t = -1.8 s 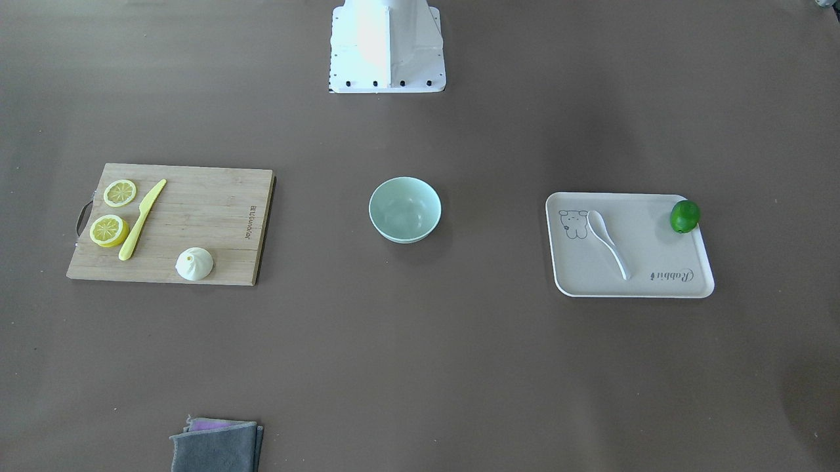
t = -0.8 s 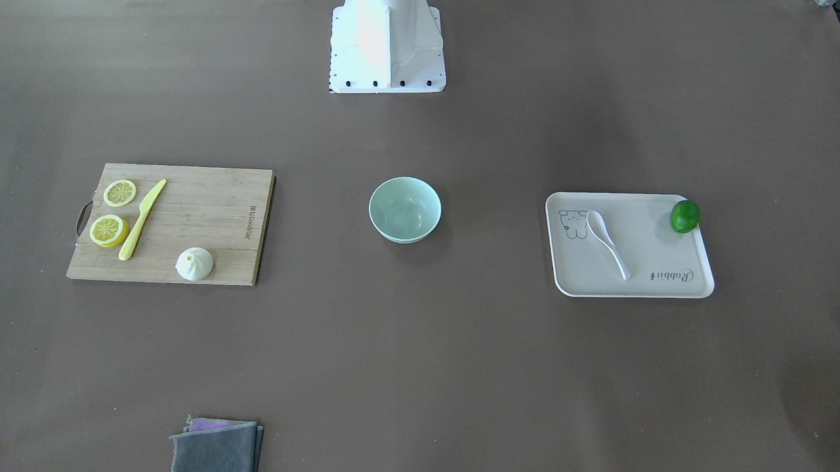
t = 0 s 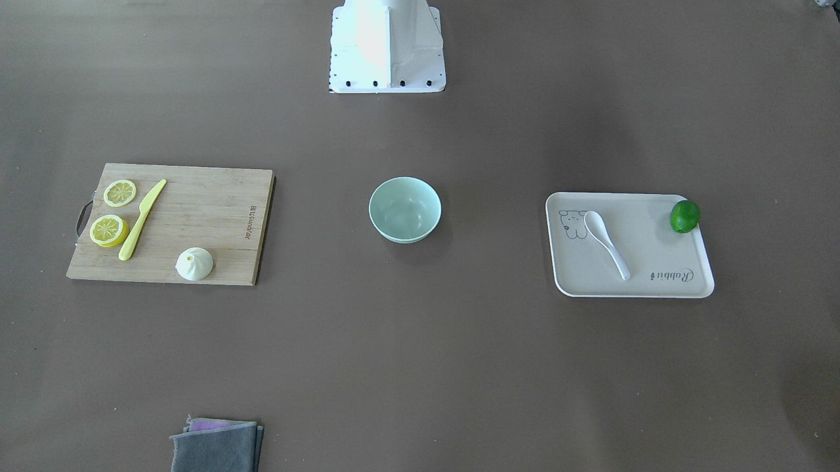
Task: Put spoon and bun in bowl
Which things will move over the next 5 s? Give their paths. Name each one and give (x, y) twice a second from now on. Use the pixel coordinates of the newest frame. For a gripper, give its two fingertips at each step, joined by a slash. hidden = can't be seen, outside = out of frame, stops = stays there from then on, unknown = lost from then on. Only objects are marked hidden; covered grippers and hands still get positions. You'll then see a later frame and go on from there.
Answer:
white ceramic spoon: (606, 243) (606, 243) (606, 243) (606, 243) (606, 243) (606, 243) (607, 242) (609, 241) (611, 240) (599, 230) (577, 214)
robot's left gripper: outside outside outside/(825, 182) (810, 207)/(763, 205) (738, 234)/(693, 231) (681, 245)/(637, 245) (649, 246)/(606, 251) (633, 254)/(592, 261) (622, 258)/(601, 262) (617, 246)/(609, 248) (586, 231)/(578, 233)
robot's right gripper: outside outside outside outside outside outside outside outside (14, 221)/outside (22, 220)/outside (76, 221)/(21, 235)

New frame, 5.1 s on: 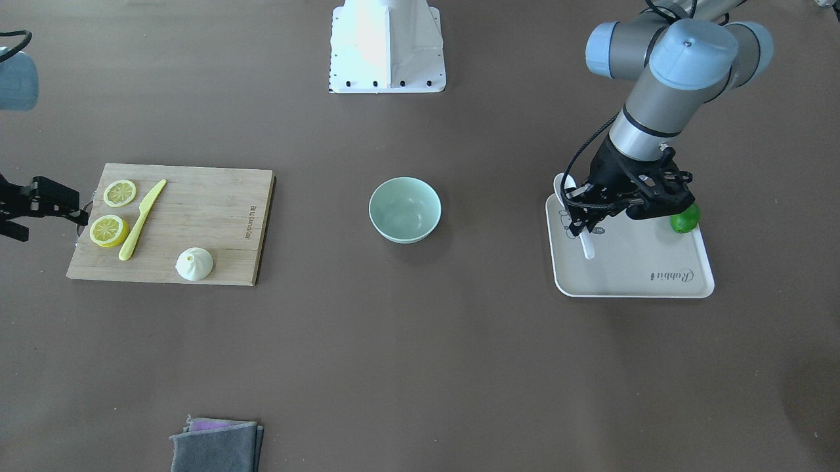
white ceramic spoon: (575, 212) (536, 215) (508, 212) (481, 208) (454, 205) (438, 208) (427, 212) (418, 216) (409, 221) stops
white steamed bun: (194, 264) (194, 264) (194, 264) (194, 264) (194, 264) (192, 268) (214, 263) (248, 255) (282, 246) (318, 230) (355, 209)
robot's left gripper: (581, 232)/(573, 233) (546, 236)/(537, 237) (498, 232)/(490, 233) (474, 230)/(466, 231) (462, 226)/(454, 227) (449, 228)/(440, 229) (424, 228)/(416, 229) (420, 230)/(408, 231) (441, 225)/(394, 228) (550, 249)/(497, 248) (656, 257)/(598, 253)
robot's right gripper: (86, 221)/(31, 236) (178, 240)/(128, 249) (199, 248)/(151, 256) (206, 252)/(157, 260) (209, 257)/(166, 263) (199, 263)/(183, 265) (199, 267)/(187, 269) (211, 268)/(203, 269) (262, 251)/(255, 253) (333, 217)/(326, 219) (380, 188)/(374, 190)

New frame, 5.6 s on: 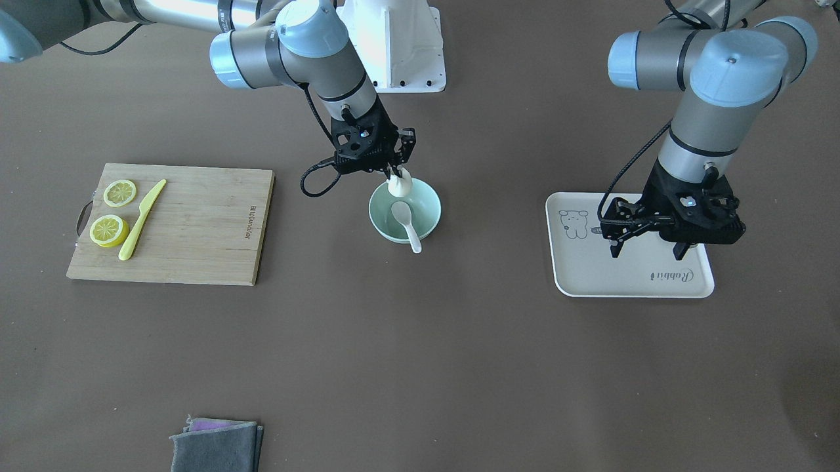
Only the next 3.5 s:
white steamed bun: (400, 184) (409, 197) (415, 206) stops
robot's left gripper: (674, 257)/(615, 254) (677, 256)/(619, 254) (679, 252)/(621, 249) (743, 227)/(682, 222) outside outside outside outside
robot's right gripper: (400, 177)/(392, 179) (414, 174)/(380, 182) (342, 176)/(293, 187) (207, 184)/(153, 199) (20, 202)/outside outside outside outside

